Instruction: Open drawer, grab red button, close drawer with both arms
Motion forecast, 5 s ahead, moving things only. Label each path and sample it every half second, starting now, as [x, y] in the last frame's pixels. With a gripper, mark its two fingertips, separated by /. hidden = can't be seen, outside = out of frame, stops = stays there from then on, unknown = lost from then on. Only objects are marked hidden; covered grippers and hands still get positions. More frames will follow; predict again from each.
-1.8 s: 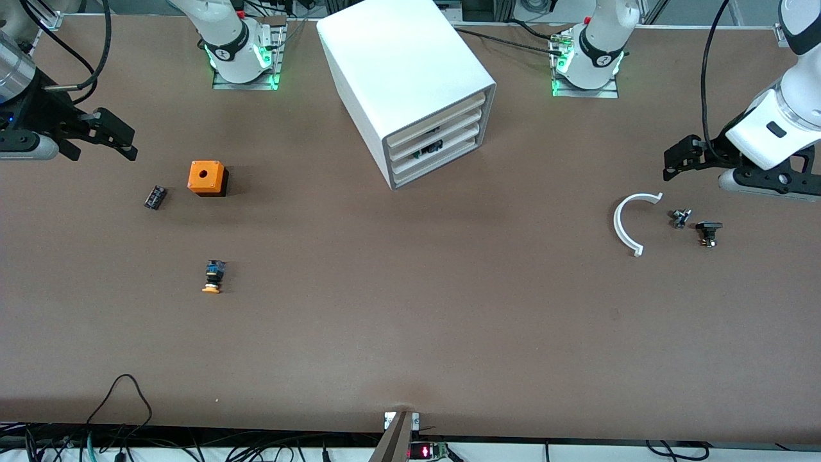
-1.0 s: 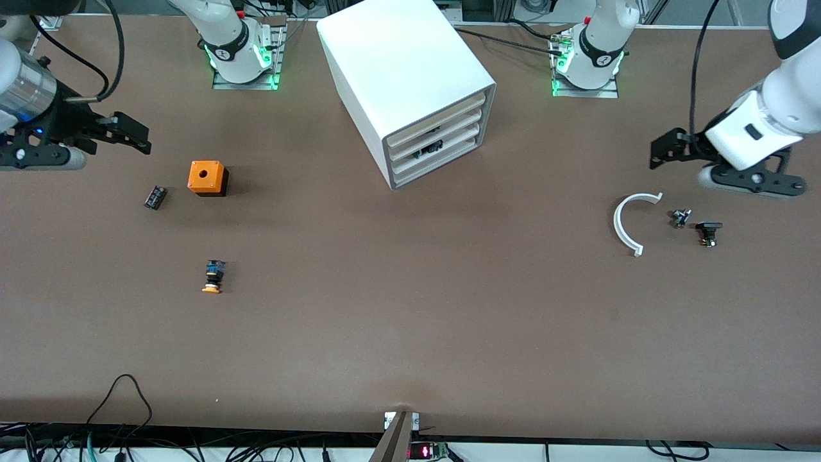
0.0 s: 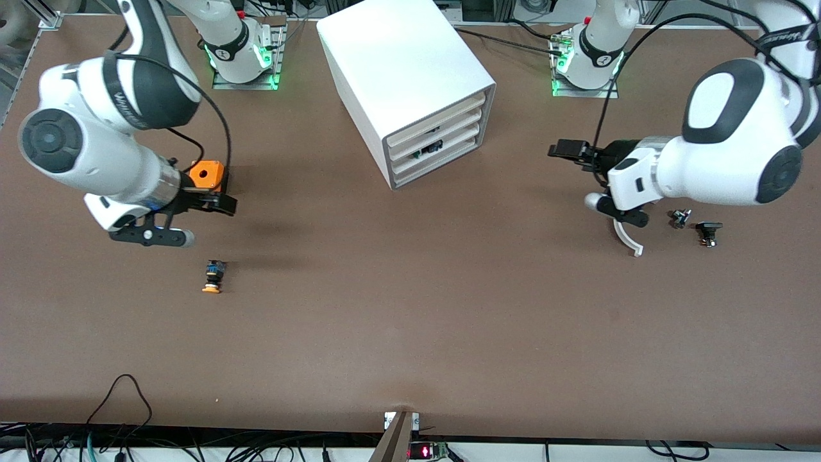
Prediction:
white drawer: [418, 95] [418, 95] [418, 95] [418, 95] [418, 95] [418, 95] [424, 108] [442, 140] [449, 153] stops
red push button: hidden hidden hidden hidden hidden hidden [427, 136] [449, 165] [455, 177] stops
robot's left gripper: [551, 151]/[582, 165] [501, 164]/[518, 181] [457, 157]/[472, 173] [464, 140]/[473, 155] [460, 127]/[466, 137] [453, 123]/[456, 128] [455, 130]/[456, 133] [479, 161]/[481, 163] [485, 173]/[487, 176] [495, 178]/[501, 190] [539, 172]/[548, 195]
robot's right gripper: [188, 207]/[230, 212] [258, 197]/[297, 208] [293, 196]/[329, 216] [327, 183]/[361, 206] [344, 182]/[375, 208] [356, 183]/[385, 212] [370, 185]/[396, 216] [394, 183]/[418, 215] [438, 174]/[458, 205] [456, 158]/[477, 187] [448, 162]/[468, 190]

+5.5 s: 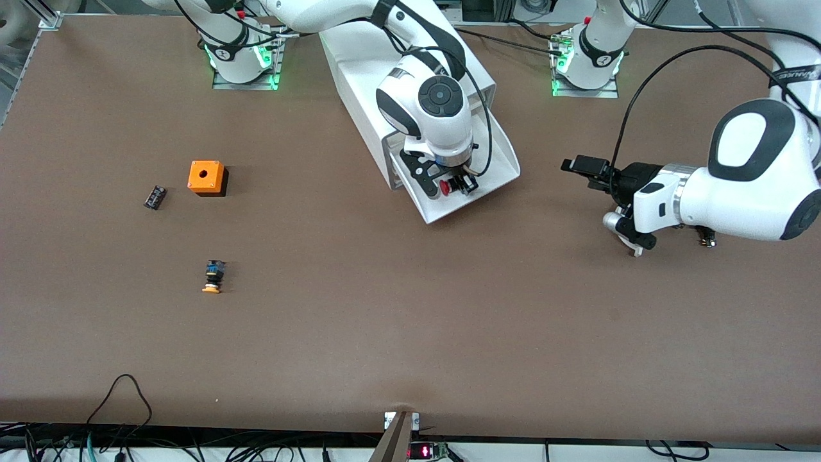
white drawer: [452, 158] [452, 158] [452, 158] [452, 158] [452, 158] [448, 152] [439, 135] [426, 112] [419, 98] stops
red push button: [455, 184] [422, 201] [388, 219] [309, 253] [262, 278] stops
robot's left gripper: [564, 165]/[589, 182] [623, 182]/[666, 197] [648, 221]/[694, 232] [589, 238]/[627, 231] [498, 235]/[529, 219] [472, 211]/[503, 197] [452, 184]/[484, 172] [440, 163]/[471, 151] [431, 154]/[462, 141] [428, 151]/[459, 138] [453, 174]/[486, 161]
robot's right gripper: [452, 173]/[465, 191] [451, 187]/[461, 201] [402, 206]/[418, 215] [306, 244]/[325, 247] [248, 275]/[265, 275] [249, 278]/[265, 276] [248, 278]/[263, 276] [239, 283]/[269, 281] [209, 292]/[247, 288] [150, 269]/[193, 269] [102, 218]/[149, 219]

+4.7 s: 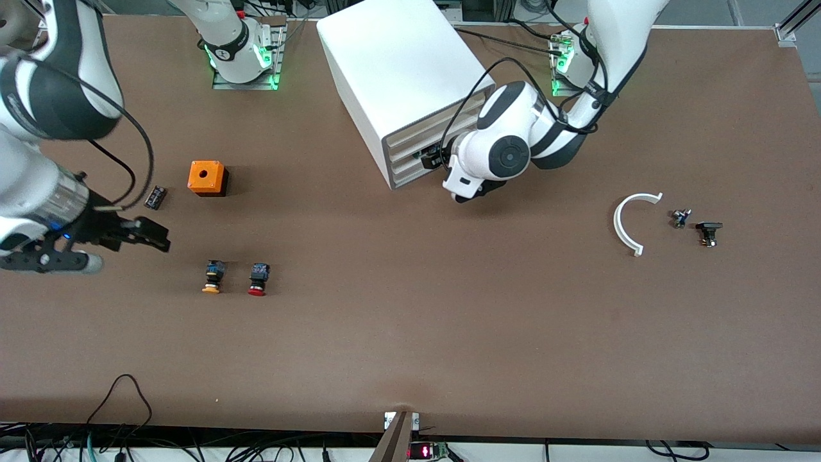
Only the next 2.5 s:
robot's left gripper: [429, 158]/[461, 144] [480, 186]/[517, 174] [559, 204]/[604, 202] [655, 195]/[705, 205] [685, 178]/[739, 186] [678, 169]/[730, 176]
robot's right gripper: [119, 246]/[165, 247] [98, 192]/[147, 194] [91, 161]/[140, 166] [96, 151]/[145, 154] stops

